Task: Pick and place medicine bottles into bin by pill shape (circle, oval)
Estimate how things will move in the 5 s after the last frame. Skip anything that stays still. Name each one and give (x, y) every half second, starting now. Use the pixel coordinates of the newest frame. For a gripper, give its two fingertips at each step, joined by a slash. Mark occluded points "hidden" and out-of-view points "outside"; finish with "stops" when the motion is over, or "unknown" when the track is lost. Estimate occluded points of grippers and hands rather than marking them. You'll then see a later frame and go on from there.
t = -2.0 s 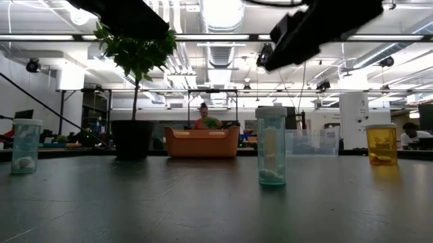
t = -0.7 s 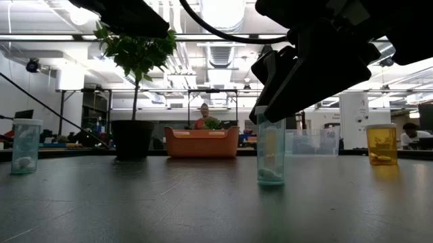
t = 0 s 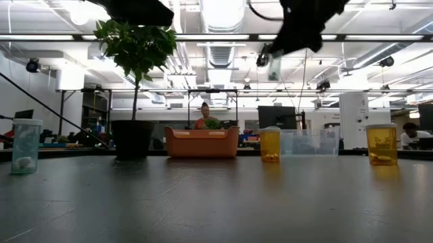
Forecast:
teal pill bottle: (275, 66) (286, 105) (287, 135) (287, 142) stops
left gripper: (170, 24)/(173, 14) (170, 24)/(173, 14) (170, 25)/(173, 15) (169, 27)/(173, 18) (171, 24)/(174, 14) (173, 19)/(176, 9) (177, 23)/(180, 1) (184, 23)/(175, 3) (98, 50)/(71, 43) (2, 91)/(2, 83) (23, 124)/(27, 116)
right gripper: (275, 56)/(269, 51) (289, 97)/(282, 94) (290, 128)/(283, 125) (290, 132)/(281, 129) (285, 113)/(275, 109) (278, 91)/(269, 87) (273, 63)/(269, 56) (271, 50)/(269, 43) (282, 48)/(282, 38) stops

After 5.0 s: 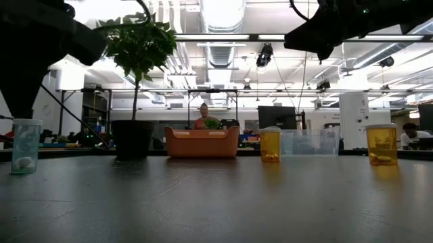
teal pill bottle: (26, 146) (26, 146) (27, 145) (93, 97) (208, 45) (215, 50) (222, 56) (228, 53) (231, 48) (235, 43) (254, 30)
left gripper: (22, 124)/(27, 116) (26, 128)/(29, 120) (29, 132)/(30, 124) (87, 82)/(93, 74) (198, 43)/(204, 30) (206, 48)/(212, 36) (213, 53)/(220, 43) (219, 50)/(227, 39) (222, 46)/(231, 34) (226, 36)/(238, 22) (230, 17)/(231, 5)
right gripper: (285, 47)/(285, 36) (285, 47)/(285, 36) (285, 47)/(285, 36) (287, 62)/(287, 53) (258, 63)/(255, 57) (245, 59)/(241, 58) (232, 54)/(227, 59) (227, 52)/(222, 60) (229, 52)/(225, 59) (232, 50)/(228, 57) (252, 38)/(248, 45)

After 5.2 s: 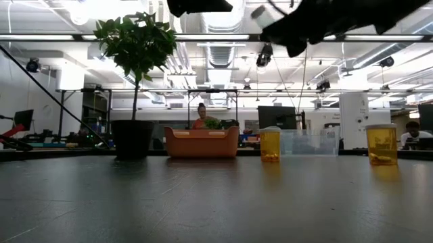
teal pill bottle: (267, 23) (277, 11) (271, 13) (270, 14) (268, 15) (262, 19) (250, 46) (247, 53) stops
left gripper: (231, 9)/(223, 0) (242, 4)/(242, 0) (258, 16)/(270, 0) (266, 14)/(276, 2) (266, 13)/(272, 4) (260, 17)/(266, 8) (252, 43)/(256, 36) (251, 50)/(254, 44) stops
right gripper: (263, 31)/(260, 38) (269, 12)/(265, 22) (263, 15)/(259, 24) (262, 15)/(258, 24) (262, 15)/(258, 25) (263, 19)/(259, 37) (263, 29)/(259, 42) (262, 19)/(258, 28) (258, 17)/(258, 27) (250, 29)/(257, 43) (245, 32)/(255, 43)

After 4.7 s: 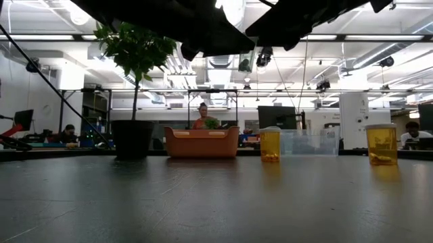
teal pill bottle: (287, 142) (287, 142) (287, 142) (287, 142) (287, 142) (287, 142) (287, 142) (287, 142) (289, 143) (286, 149) (283, 151)
teal pill bottle: (248, 52) (248, 50) (248, 50) (256, 66) (264, 83) (278, 100) (302, 119) (314, 133) (316, 140) (315, 143) (315, 143)
left gripper: (252, 50)/(255, 44) (252, 48)/(256, 43) (254, 49)/(255, 41) (245, 50)/(249, 42) (236, 51)/(243, 43) (230, 52)/(239, 44) (230, 51)/(237, 43) (229, 51)/(237, 43) (229, 51)/(237, 43) (229, 51)/(237, 43) (227, 54)/(237, 43)
right gripper: (246, 32)/(256, 45) (245, 32)/(254, 41) (245, 32)/(254, 41) (253, 51)/(257, 56) (262, 71)/(260, 71) (277, 92)/(272, 89) (303, 113)/(297, 111) (317, 127)/(310, 125) (320, 129)/(311, 128) (317, 124)/(303, 122) (299, 95)/(290, 90)

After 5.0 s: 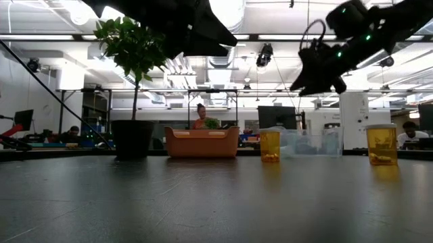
left gripper: (227, 54)/(237, 43) (222, 66)/(233, 51) (15, 101)/(14, 84) outside outside outside outside outside outside outside (179, 55)/(166, 47)
right gripper: (299, 95)/(290, 90) (288, 74)/(283, 66) stops

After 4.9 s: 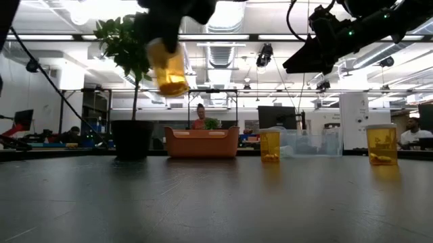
amber pill bottle: (168, 67) (206, 74) (201, 97) (198, 118) (199, 129) (199, 134) (198, 134) hidden hidden hidden hidden
left gripper: (172, 52)/(158, 43) (210, 68)/(198, 63) (204, 91)/(193, 87) (201, 112)/(190, 110) (203, 125)/(191, 122) (203, 130)/(190, 126) (204, 130)/(190, 127) (207, 124)/(193, 124) (217, 99)/(204, 102) (232, 71)/(220, 79) (218, 56)/(213, 60)
right gripper: (287, 72)/(283, 65) (287, 72)/(283, 65) (287, 72)/(283, 65) (287, 72)/(283, 65) (287, 72)/(283, 65) (287, 72)/(283, 65) (287, 72)/(283, 65) (287, 71)/(283, 65) (286, 70)/(282, 63) (285, 64)/(279, 57) (280, 44)/(275, 35)

